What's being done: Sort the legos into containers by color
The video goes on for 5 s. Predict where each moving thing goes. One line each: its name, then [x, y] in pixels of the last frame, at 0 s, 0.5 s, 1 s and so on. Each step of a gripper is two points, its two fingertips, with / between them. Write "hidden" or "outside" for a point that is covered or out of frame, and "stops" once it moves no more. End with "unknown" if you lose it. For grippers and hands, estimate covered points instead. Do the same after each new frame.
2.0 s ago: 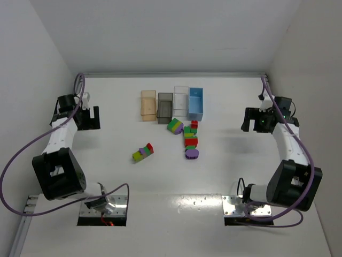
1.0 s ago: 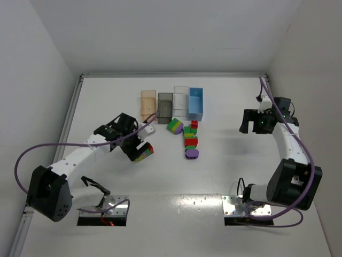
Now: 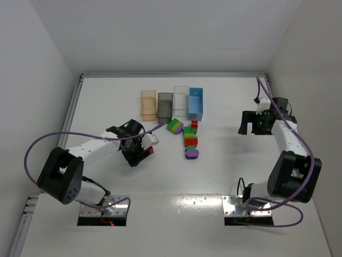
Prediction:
lime green brick: hidden hidden [142, 147] [152, 142] [156, 143] [156, 144] [156, 145] [148, 145] [142, 144] [140, 142] [138, 140]
lime green brick: hidden [142, 156] [145, 145] [156, 140] [158, 142] [159, 143] [159, 143] [151, 144] [146, 143] [144, 141] [142, 140]
purple rounded brick: hidden [145, 154] [146, 142] [156, 137] [159, 138] [160, 139] [160, 139] [168, 132] [173, 133] [175, 143] [177, 153]
dark green brick: hidden [148, 152] [149, 140] [161, 134] [164, 134] [165, 136] [166, 137] [172, 129] [176, 131] [177, 141] [177, 151]
red brick: [150, 149] [151, 149] [151, 138] [164, 131] [168, 131] [168, 132] [169, 133] [176, 126] [180, 128] [179, 139] [178, 149]
robot's left gripper: [131, 155]/[137, 165] [135, 156]/[138, 161] [135, 148]/[139, 153] [149, 141]/[151, 147] [154, 142]/[155, 147] [154, 144]/[155, 149] [154, 144]/[155, 149] [146, 148]/[148, 153] [135, 139]/[139, 143] [135, 136]/[139, 139] [136, 141]/[139, 145]
robot's right gripper: [239, 132]/[256, 132] [239, 131]/[256, 131] [227, 129]/[241, 126] [190, 124]/[195, 112] [173, 138]/[173, 123] [168, 137]/[167, 126] [167, 136]/[166, 132] [177, 125]/[177, 121] [183, 145]/[183, 140] [177, 155]/[178, 146] [159, 136]/[158, 126]

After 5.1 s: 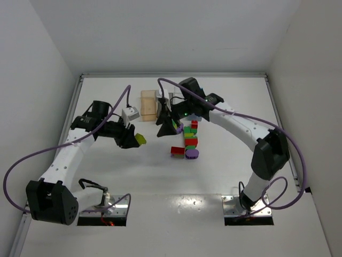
lime green brick: [137, 140] [139, 139] [140, 138] [141, 138] [141, 138] [141, 139] [138, 136] [135, 117] [133, 96] hidden hidden
lime green brick: [142, 139] [143, 138] [144, 138] [145, 138] [146, 138] [151, 130] [165, 113] [174, 106] [180, 104] [179, 110] [179, 110]
robot's left gripper: [137, 141]/[139, 145] [140, 138]/[142, 143] [142, 138]/[143, 143] [142, 138]/[143, 143] [142, 138]/[144, 143] [143, 137]/[145, 142] [138, 138]/[140, 143] [128, 108]/[134, 111] [129, 96]/[135, 98] [135, 97]/[141, 99] [161, 91]/[166, 93]
robot's right gripper: [157, 135]/[156, 125] [151, 138]/[149, 131] [145, 139]/[143, 131] [144, 138]/[143, 133] [144, 137]/[143, 133] [146, 135]/[146, 131] [165, 111]/[166, 108] [175, 97]/[179, 94] [178, 101]/[182, 99] [175, 104]/[184, 100] [188, 85]/[201, 79]

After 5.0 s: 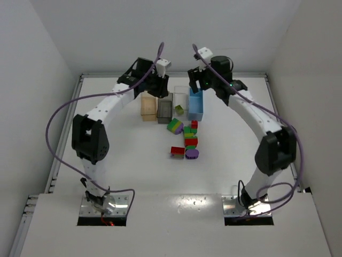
purple rounded brick: [177, 155] [177, 155] [177, 155] [177, 155] [177, 155] [177, 155] [177, 155] [177, 155] [177, 153] [169, 142] [157, 129]
dark green brick: [177, 153] [177, 153] [177, 153] [177, 153] hidden hidden hidden hidden [178, 152] [172, 139] [161, 125]
red brick: [177, 150] [177, 150] [177, 150] [177, 150] [177, 150] [177, 150] [177, 150] [177, 150] [177, 149] [172, 135] [164, 120]
robot's left gripper: [163, 92]/[168, 94] [176, 95]/[180, 97] [177, 96]/[182, 99] [177, 87]/[185, 92] [134, 61]/[151, 66] [112, 97]/[129, 100] [111, 98]/[129, 101] [115, 102]/[132, 105] [118, 103]/[134, 106] [138, 123]/[145, 128] [142, 124]/[146, 130]
robot's right gripper: [191, 84]/[204, 77] [221, 104]/[235, 99] [220, 105]/[233, 100] [218, 106]/[231, 101] [194, 123]/[200, 113] [180, 157]/[180, 144] [177, 157]/[178, 145] [177, 158]/[178, 146] [177, 152]/[177, 148] [169, 124]/[171, 120] [163, 120]/[163, 119]

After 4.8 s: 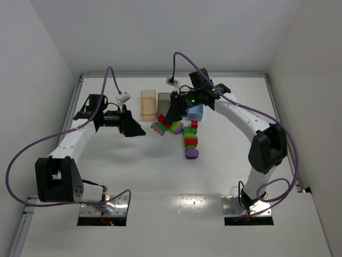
purple rounded brick: [158, 129] [156, 128] [156, 128] [155, 128] [154, 127] [154, 127] [153, 128] [154, 127] [155, 134] [149, 128] [142, 120]
dark green brick: [162, 126] [160, 124] [160, 125] [160, 125] [159, 124] [159, 124] [157, 124] [158, 123] [159, 129] [152, 123] [143, 116]
red brick: [165, 121] [164, 119] [163, 120] [163, 120] [162, 119] [161, 119] [160, 119] [160, 118] [172, 107] [181, 95] [191, 94]
robot's left gripper: [141, 127]/[146, 133] [144, 123]/[147, 131] [148, 122]/[148, 127] [149, 122]/[148, 125] [149, 122]/[148, 125] [151, 122]/[150, 125] [151, 123]/[151, 125] [152, 124]/[152, 125] [154, 131]/[153, 132] [146, 125]/[148, 127] [136, 116]/[140, 118]
robot's right gripper: [164, 122]/[165, 120] [162, 120]/[162, 119] [161, 121]/[161, 120] [162, 120]/[162, 119] [160, 120]/[160, 120] [159, 120]/[160, 120] [158, 120]/[159, 120] [159, 118]/[159, 118] [170, 107]/[171, 108] [177, 94]/[180, 93] [190, 94]/[194, 93]

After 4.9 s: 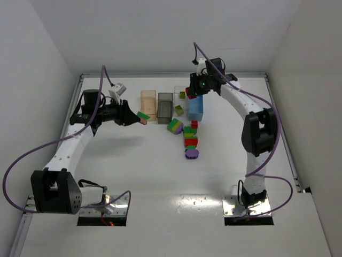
purple rounded brick: [142, 120] [142, 119] [144, 121] [151, 124] [155, 125] [155, 124] [154, 124] [143, 123] [134, 121] [132, 117] [139, 114]
dark green brick: [143, 116] [143, 115] [146, 116] [154, 120] [159, 120] [159, 120] [159, 118] [155, 105] [152, 103] [151, 109] [150, 110]
red brick: [191, 93] [193, 103] [195, 109] [197, 109] [197, 109] [197, 109] [197, 109] [197, 109] [197, 109] hidden [197, 109]
robot's left gripper: [136, 117]/[140, 119] [136, 115]/[140, 116] [138, 116]/[142, 117] [148, 122]/[149, 124] [152, 120]/[153, 122] [153, 120]/[154, 122] [153, 119]/[154, 121] [145, 127]/[147, 129] [126, 115]/[130, 116] [124, 114]/[129, 116] [129, 112]/[133, 113]
robot's right gripper: [188, 94]/[193, 93] [193, 101]/[198, 99] [184, 104]/[195, 102] [169, 107]/[169, 106] [163, 115]/[160, 114] [158, 120]/[156, 120] [157, 120]/[156, 119] [157, 102]/[157, 101] [146, 105]/[150, 103] [146, 110]/[154, 104] [152, 106]/[162, 100]

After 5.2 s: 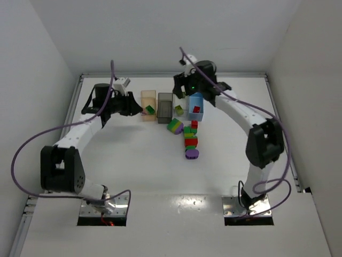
purple rounded brick: [142, 112] [162, 98] [169, 110] [167, 112] hidden hidden hidden hidden hidden hidden hidden
green, lime and purple brick stack: [175, 126] [175, 126] [175, 126] [175, 126] [175, 126] [175, 126] [175, 126] [175, 126] [174, 129] [173, 137] [177, 136]
robot's left gripper: [138, 108]/[142, 109] [158, 94]/[162, 96] [158, 99]/[167, 102] [161, 104]/[167, 113] [170, 122]/[168, 137] [179, 117]/[171, 131] [181, 123]/[171, 136] [182, 121]/[172, 134] [180, 123]/[171, 135] [175, 132]/[169, 142] [174, 135]/[176, 147]
robot's right gripper: [173, 92]/[185, 85] [210, 111]/[222, 106] [215, 116]/[227, 110] [210, 123]/[220, 116] [210, 127]/[221, 118] [217, 128]/[230, 120] [222, 127]/[236, 120] [222, 128]/[236, 121] [222, 129]/[235, 123] [221, 129]/[233, 123] [208, 130]/[218, 125]

